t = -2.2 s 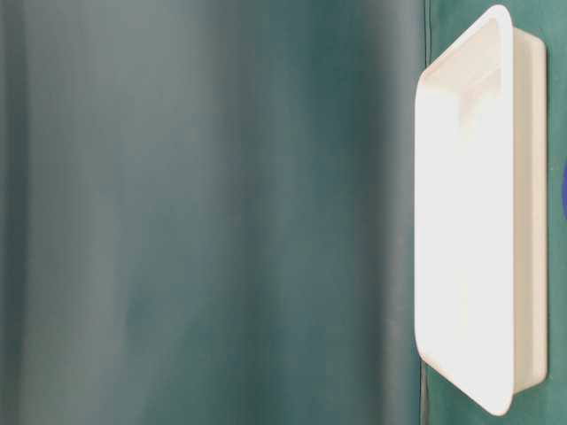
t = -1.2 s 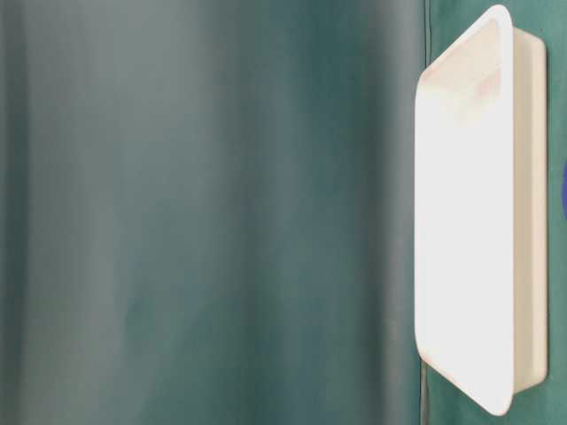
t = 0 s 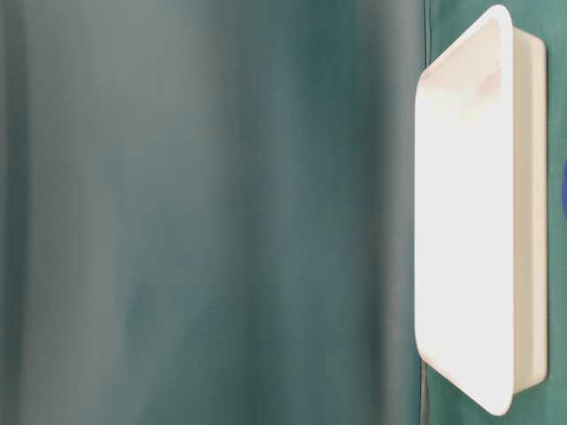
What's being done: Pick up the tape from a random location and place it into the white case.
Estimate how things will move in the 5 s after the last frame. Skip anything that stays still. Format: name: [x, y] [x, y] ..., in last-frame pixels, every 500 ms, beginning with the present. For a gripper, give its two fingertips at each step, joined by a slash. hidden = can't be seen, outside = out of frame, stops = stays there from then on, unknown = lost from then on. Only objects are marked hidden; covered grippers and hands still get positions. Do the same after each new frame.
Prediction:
left gripper: outside outside [142, 223]/[169, 222] [160, 133]/[182, 147] [244, 117]/[255, 135] [367, 141]/[360, 150] [375, 149]/[364, 164] [382, 151]/[366, 170] [401, 143]/[381, 166] [495, 146]/[468, 169] [565, 155]/[540, 173]

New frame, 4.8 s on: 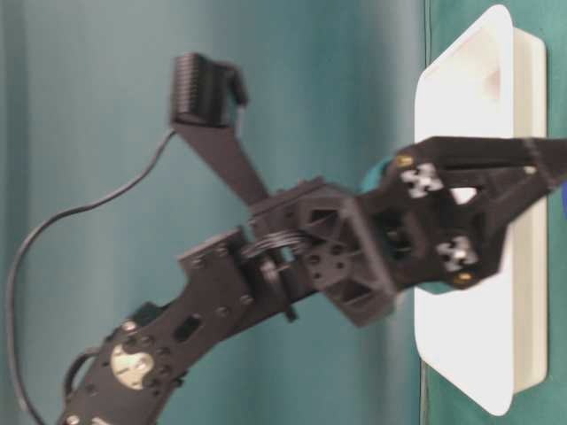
blue tape roll: [565, 190] hidden hidden hidden hidden [540, 181] [428, 186] [285, 198] [223, 204] stops
left gripper: [565, 155]/[540, 173] outside outside outside outside [565, 169]/[544, 182] [455, 175]/[430, 186] [299, 190]/[285, 202] [230, 198]/[222, 209] stops

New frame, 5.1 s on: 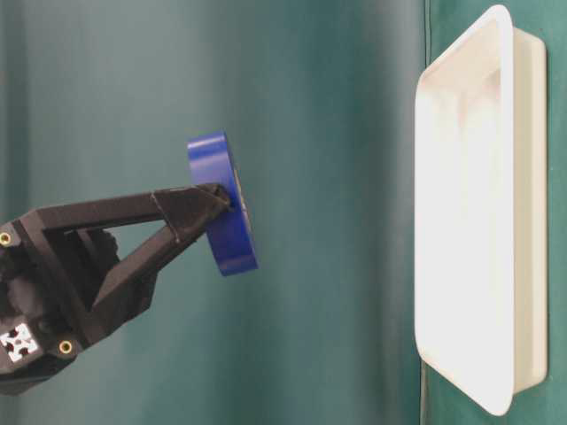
blue tape roll: [222, 205] [228, 213] [236, 235] [247, 229] [259, 215] [271, 201] [287, 201] [302, 201] [365, 203] [438, 206] [475, 210]
left gripper: [229, 198]/[221, 210] [234, 201]/[227, 219] [242, 219]/[234, 241] [254, 213]/[245, 235] [266, 199]/[258, 220] [279, 185]/[270, 206] [296, 185]/[286, 205] [313, 185]/[302, 205] [379, 187]/[364, 205] [456, 189]/[437, 205] [499, 190]/[472, 204]

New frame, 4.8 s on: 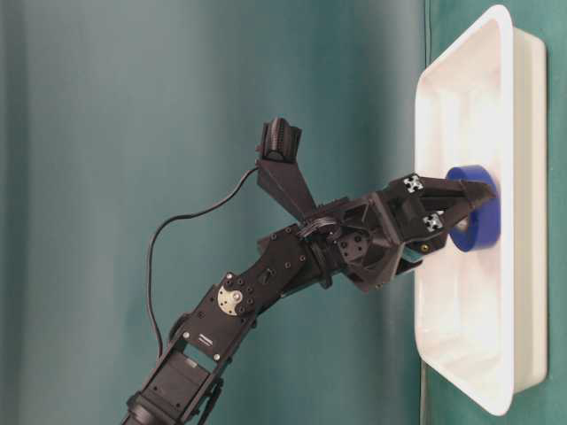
left gripper: [494, 191]/[472, 205] [507, 187]/[470, 204] [403, 181]/[381, 206] [284, 201]/[278, 226] [259, 230]/[257, 248] [233, 258]/[237, 271] [170, 397]/[167, 408] outside outside outside outside

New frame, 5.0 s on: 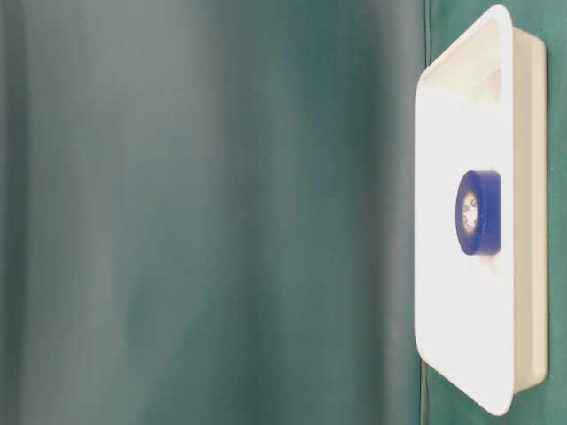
right gripper: outside outside outside outside [491, 143]/[432, 191] [532, 114]/[465, 162] [545, 107]/[476, 156] [551, 107]/[489, 156] [562, 101]/[545, 153] outside outside

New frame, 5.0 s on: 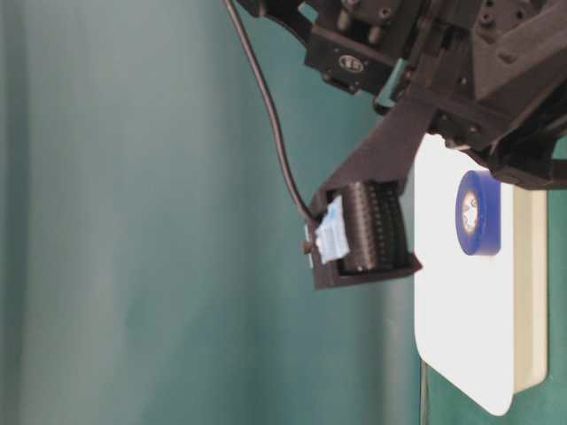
teal tape roll: hidden hidden hidden hidden hidden [416, 121] [325, 90] [327, 89] [328, 90] [321, 122] [318, 150]
right gripper: outside outside outside outside [565, 146]/[565, 164] [421, 137]/[402, 159] [330, 109]/[314, 133] [332, 108]/[316, 131] [332, 109]/[316, 133] [325, 136]/[312, 152] [321, 155]/[312, 166]

